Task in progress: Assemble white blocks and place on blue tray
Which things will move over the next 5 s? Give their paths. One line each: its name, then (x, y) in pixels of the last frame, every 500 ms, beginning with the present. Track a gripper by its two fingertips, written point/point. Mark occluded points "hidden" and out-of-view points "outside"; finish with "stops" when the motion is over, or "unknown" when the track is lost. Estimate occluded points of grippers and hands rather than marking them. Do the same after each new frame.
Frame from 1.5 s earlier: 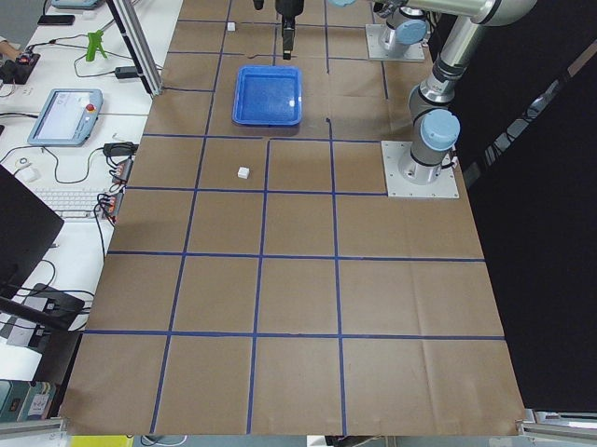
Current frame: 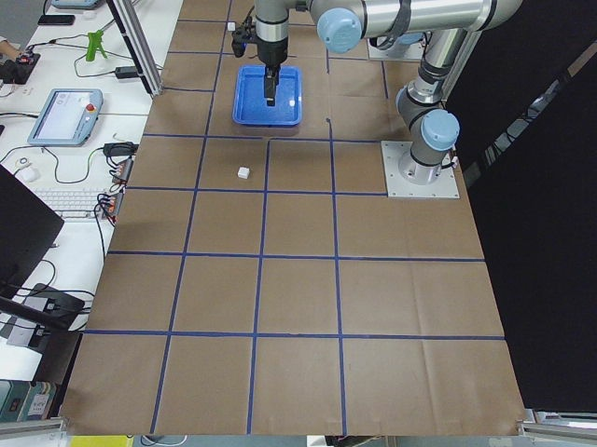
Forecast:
small white block: (243, 172) (243, 172) (243, 172) (243, 172) (243, 172) (243, 172) (247, 145) (256, 106) (264, 101) (273, 98) (273, 99)
small white block: (231, 26) (231, 26) (231, 26) (231, 26) (231, 26) (231, 26) (231, 26) (231, 26) (230, 22) (228, 18) (226, 13)
robot's left gripper: (271, 107)/(274, 87) (251, 150)/(255, 130) (245, 174)/(249, 154) (242, 180)/(247, 160) (241, 179)/(245, 166) (239, 174)/(243, 167) (235, 143)/(243, 140) (251, 104)/(259, 104) (267, 96)/(275, 96) stops
robot's right gripper: outside outside outside outside (238, 20)/(220, 19) (240, 28)/(222, 28) (241, 27)/(223, 27) (238, 28)/(225, 28) (235, 28)/(227, 28) (232, 21)/(225, 21) (230, 14)/(223, 14)

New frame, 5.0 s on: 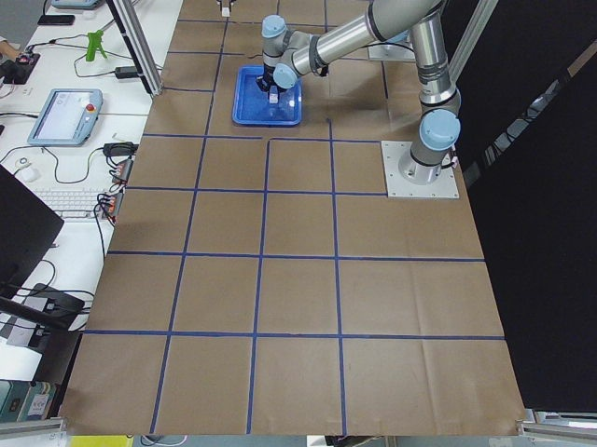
small white block: (226, 12) (236, 20) (246, 29) (249, 41) (257, 65) (263, 83) (267, 88) (271, 93) stops
robot's left gripper: (269, 99)/(277, 99) (265, 98)/(280, 99) (265, 89)/(283, 89) (275, 69)/(295, 66) (282, 62)/(303, 52) (282, 62)/(293, 46) (288, 66)/(292, 48) (292, 67)/(293, 47) stops
robot's right gripper: (231, 15)/(223, 14) (244, 21)/(236, 21) (251, 32)/(243, 31) (254, 44)/(246, 43) (259, 66)/(251, 65) (268, 88)/(260, 87) (272, 93)/(265, 92) (276, 96)/(269, 95) stops

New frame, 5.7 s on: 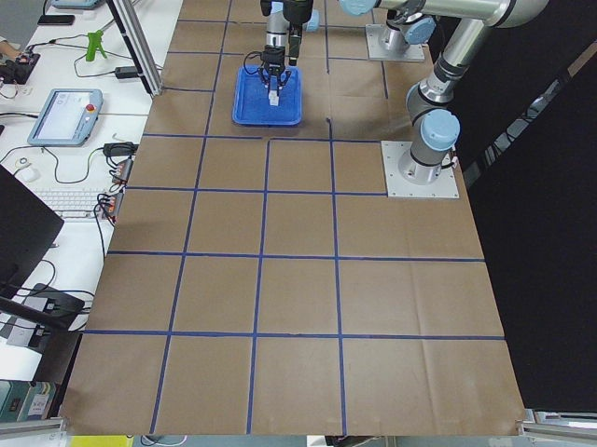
robot's right gripper: (277, 97)/(270, 96) (278, 97)/(270, 96) (278, 97)/(270, 96) (278, 97)/(270, 96) (278, 97)/(271, 96) (279, 97)/(270, 96) (282, 96)/(266, 94) (279, 89)/(259, 85) (276, 69)/(255, 66) (266, 39)/(246, 34) (260, 12)/(247, 1)

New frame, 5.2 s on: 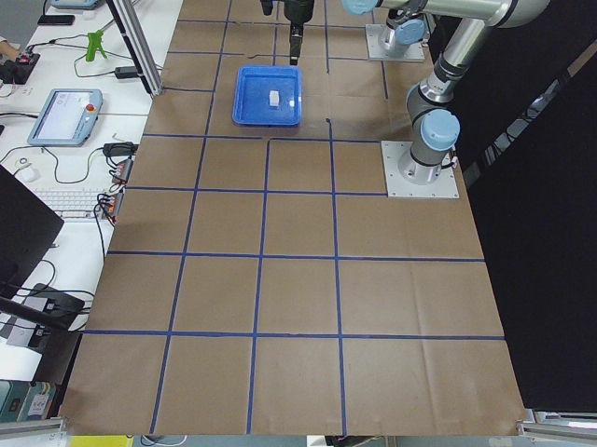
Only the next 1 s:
robot's right gripper: (262, 4)/outside outside outside

